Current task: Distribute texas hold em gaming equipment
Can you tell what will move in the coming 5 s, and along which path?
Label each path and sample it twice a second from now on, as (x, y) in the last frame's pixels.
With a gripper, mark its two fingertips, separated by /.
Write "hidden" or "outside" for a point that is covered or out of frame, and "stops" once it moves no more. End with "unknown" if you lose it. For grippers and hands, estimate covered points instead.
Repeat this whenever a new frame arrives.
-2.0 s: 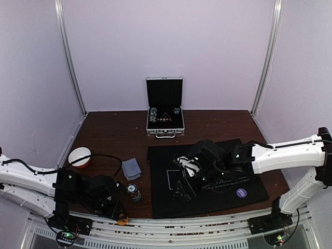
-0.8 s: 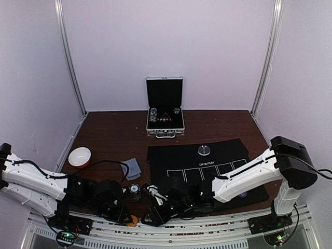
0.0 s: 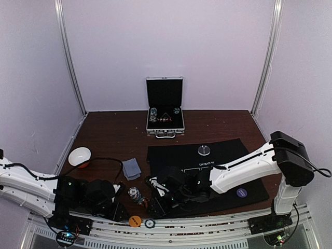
orange big blind button: (135, 222) (135, 222) (135, 222) hidden hidden hidden hidden (136, 228) (136, 228) hidden hidden
left gripper: (128, 220)/(130, 217) (120, 211)/(122, 208) (109, 201)/(111, 197) stops
right gripper: (157, 217)/(148, 211) (149, 228)/(136, 221) (146, 238)/(129, 229) (147, 236)/(130, 229) (148, 235)/(131, 230) (148, 238)/(131, 233) (148, 237)/(130, 232) (148, 235)/(130, 229) (148, 235)/(130, 229) (146, 238)/(129, 232) (145, 238)/(128, 232)

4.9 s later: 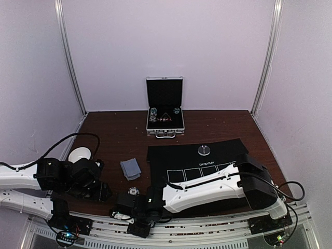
left gripper: (110, 199)/(112, 195) (110, 199)/(112, 195) (110, 199)/(112, 195) (118, 204)/(120, 200) (128, 216)/(130, 213) (128, 224)/(130, 221) (127, 228)/(129, 225) (126, 227)/(128, 225) (125, 226)/(126, 224) (123, 226)/(125, 224) (120, 225)/(123, 223)
right gripper: (145, 238)/(128, 232) (147, 237)/(129, 231) (148, 237)/(130, 231) (155, 231)/(140, 227) (159, 234)/(148, 231) (147, 231)/(140, 228) (139, 229)/(134, 227) (138, 228)/(133, 226) (138, 226)/(132, 224) stops

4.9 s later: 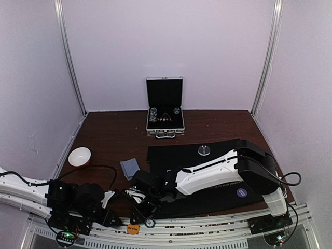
left gripper: (121, 226)/(123, 223) (117, 223)/(119, 220) (115, 222)/(117, 219) (114, 222)/(116, 219) (114, 222)/(116, 219) (114, 220)/(116, 217) (113, 217)/(115, 213) (112, 211)/(114, 207) (113, 207)/(115, 204) stops
right gripper: (137, 225)/(131, 223) (138, 226)/(129, 224) (140, 231)/(129, 230) (143, 240)/(128, 239) (145, 244)/(128, 243) (150, 242)/(133, 242) (146, 239)/(136, 234) (142, 238)/(136, 231) (141, 236)/(135, 229) (139, 235)/(133, 228) (140, 228)/(135, 222)

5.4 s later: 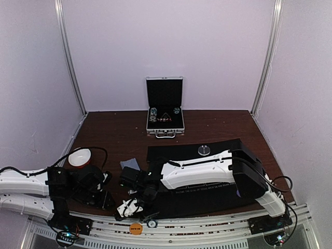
left gripper: (113, 207)/(115, 204) (114, 207)/(116, 204) (114, 207)/(116, 204) (114, 207)/(117, 204) (115, 208)/(117, 204) (116, 212)/(118, 209) (120, 220)/(122, 217) (124, 226)/(126, 224) (125, 227)/(127, 225) (125, 229)/(127, 226) (125, 230)/(126, 227)
right gripper: (143, 221)/(137, 216) (144, 230)/(138, 224) (142, 229)/(137, 222) (140, 227)/(135, 221) (140, 224)/(135, 218) (146, 226)/(136, 221) (149, 227)/(136, 224) (144, 224)/(134, 220) (140, 224)/(132, 221) (138, 225)/(131, 222) (137, 227)/(130, 225)

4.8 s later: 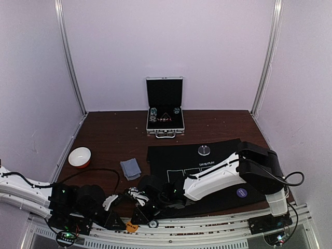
orange big blind button: (132, 226) (130, 229) (129, 229) (128, 225) (152, 198) (170, 200) (168, 200) (170, 201) (170, 201) hidden hidden
blue and white poker chip: hidden hidden hidden hidden (139, 203) (139, 203) (138, 203) (135, 205) (132, 205) stops
left gripper: (125, 230)/(126, 227) (125, 231)/(127, 228) (124, 231)/(126, 228) (124, 230)/(126, 226) (125, 204)/(127, 201) (121, 169)/(124, 165) (125, 159)/(127, 156) (125, 151)/(127, 147) (116, 167)/(119, 162) (115, 174)/(118, 169) (117, 178)/(120, 173)
right gripper: (138, 225)/(131, 223) (134, 232)/(129, 230) (133, 233)/(128, 230) (131, 228)/(127, 225) (155, 200)/(152, 197) (173, 200)/(170, 197) (171, 201)/(168, 198) (179, 176)/(169, 172) (173, 199)/(160, 192) (169, 211)/(156, 204) (165, 219)/(154, 211)

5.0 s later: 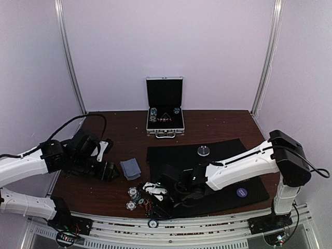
teal and white poker chip: (153, 224) (153, 224) (152, 222) (159, 201) (202, 153) (229, 161) (195, 189) (178, 206) stops
left gripper: (117, 178)/(120, 174) (120, 178)/(123, 174) (122, 178)/(124, 174) (122, 175)/(125, 171) (122, 169)/(125, 165) (121, 170)/(124, 165) (120, 172)/(123, 167) (121, 178)/(124, 173) (128, 190)/(131, 186) (131, 196)/(135, 191) (133, 196)/(139, 190)
right gripper: (165, 219)/(154, 212) (160, 224)/(151, 220) (156, 223)/(150, 220) (163, 203)/(159, 199) (206, 155)/(204, 152) (231, 163)/(229, 159) (198, 189)/(194, 186) (182, 195)/(175, 191) (182, 181)/(171, 174) (179, 209)/(167, 200) (181, 210)/(170, 201)

